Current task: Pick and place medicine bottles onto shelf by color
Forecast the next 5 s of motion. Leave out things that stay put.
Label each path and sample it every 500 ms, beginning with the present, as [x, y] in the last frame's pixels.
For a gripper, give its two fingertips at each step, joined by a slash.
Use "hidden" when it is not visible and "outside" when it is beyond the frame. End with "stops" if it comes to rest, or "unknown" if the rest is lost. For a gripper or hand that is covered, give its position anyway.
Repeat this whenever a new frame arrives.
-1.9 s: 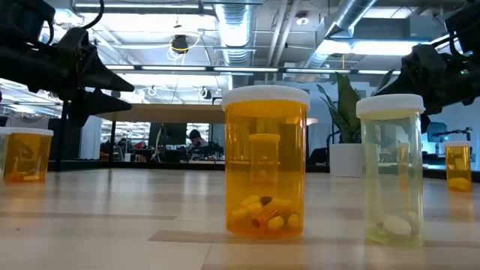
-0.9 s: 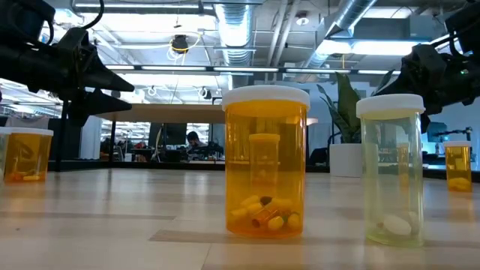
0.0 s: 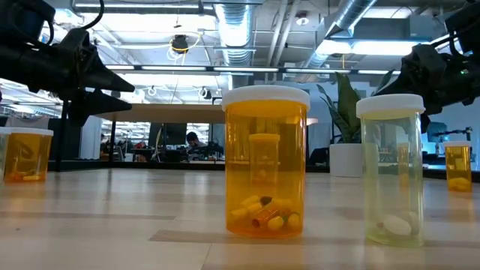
robot's left gripper: [131, 107]/[134, 92] [131, 107]/[135, 92] [131, 107]/[135, 93] [131, 105]/[136, 93] [140, 70]/[138, 48] [143, 33]/[142, 9] [142, 45]/[148, 18] [111, 78]/[124, 55] [62, 96]/[78, 86] [47, 105]/[66, 100] [36, 131]/[56, 127]

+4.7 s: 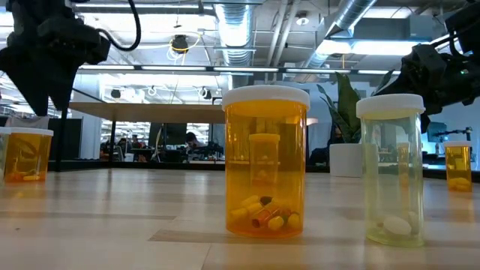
amber pill bottle with white cap: [28, 154] [28, 154] [28, 154] [28, 154] [29, 153] [49, 142] [94, 116] [142, 81] [172, 57] [170, 69] [158, 70]
robot's left gripper: [44, 116]/[63, 112] [31, 138]/[51, 135] [21, 156]/[44, 152] [21, 157]/[44, 154] [28, 156]/[43, 153] [31, 156]/[46, 152] [72, 144]/[87, 136] [147, 87]/[158, 76] [175, 61]/[186, 50] [166, 76]/[177, 68] [154, 74]/[164, 71]

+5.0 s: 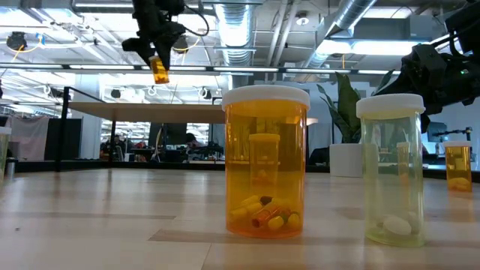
amber pill bottle with white cap: [158, 70] [145, 81] [138, 94] [135, 98] [133, 99] stops
robot's left gripper: [154, 74]/[164, 71] [139, 84]/[149, 84] [132, 98]/[144, 98] [129, 103]/[141, 104] [127, 104]/[140, 104] [126, 104]/[140, 104] [126, 90]/[141, 91] [126, 90]/[140, 91] [140, 66]/[153, 65] [198, 57]/[205, 50] [231, 46]/[239, 31]

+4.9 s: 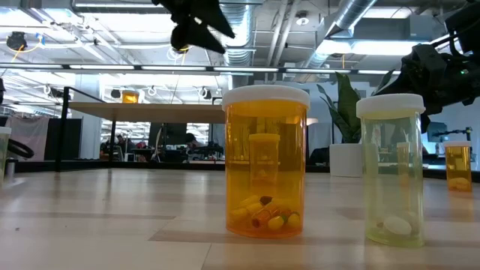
amber pill bottle with white cap: [264, 160] [264, 160] [264, 160] [264, 160] [264, 160] [264, 160] [264, 160] [264, 160] [265, 159] [274, 153] [293, 126]
robot's left gripper: [226, 51]/[235, 37] [235, 79]/[244, 70] [251, 111]/[272, 100] [248, 121]/[270, 116] [255, 133]/[277, 127] [255, 147]/[275, 144] [258, 154]/[280, 149] [258, 157]/[278, 153] [261, 156]/[276, 152] [278, 143]/[292, 136] [294, 121]/[309, 109]

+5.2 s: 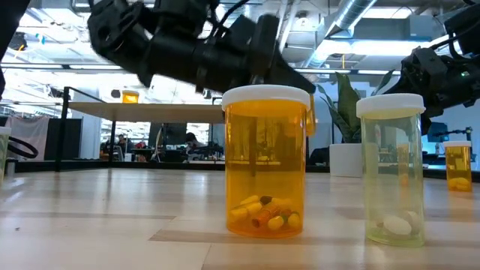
amber pill bottle with white cap: [301, 112] [274, 51] [218, 55] [173, 67] [138, 80] [124, 88] [121, 91] [122, 95] stops
robot's left gripper: [299, 102]/[313, 88] [270, 48]/[284, 35] [215, 56]/[229, 48] [171, 66]/[185, 62] [131, 81]/[145, 78] [118, 83]/[133, 82] [118, 87]/[134, 85] [117, 92]/[133, 91] [118, 95]/[133, 94] stops

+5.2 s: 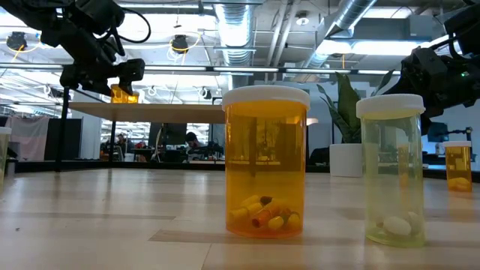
robot's left gripper: [115, 95]/[131, 94] [115, 95]/[133, 93] [111, 87]/[130, 83] [114, 81]/[132, 78] [125, 58]/[140, 52] [155, 40]/[166, 28] [185, 27]/[196, 5] [117, 52]/[139, 28] outside/[35, 81] outside/[9, 124] outside/[8, 154]

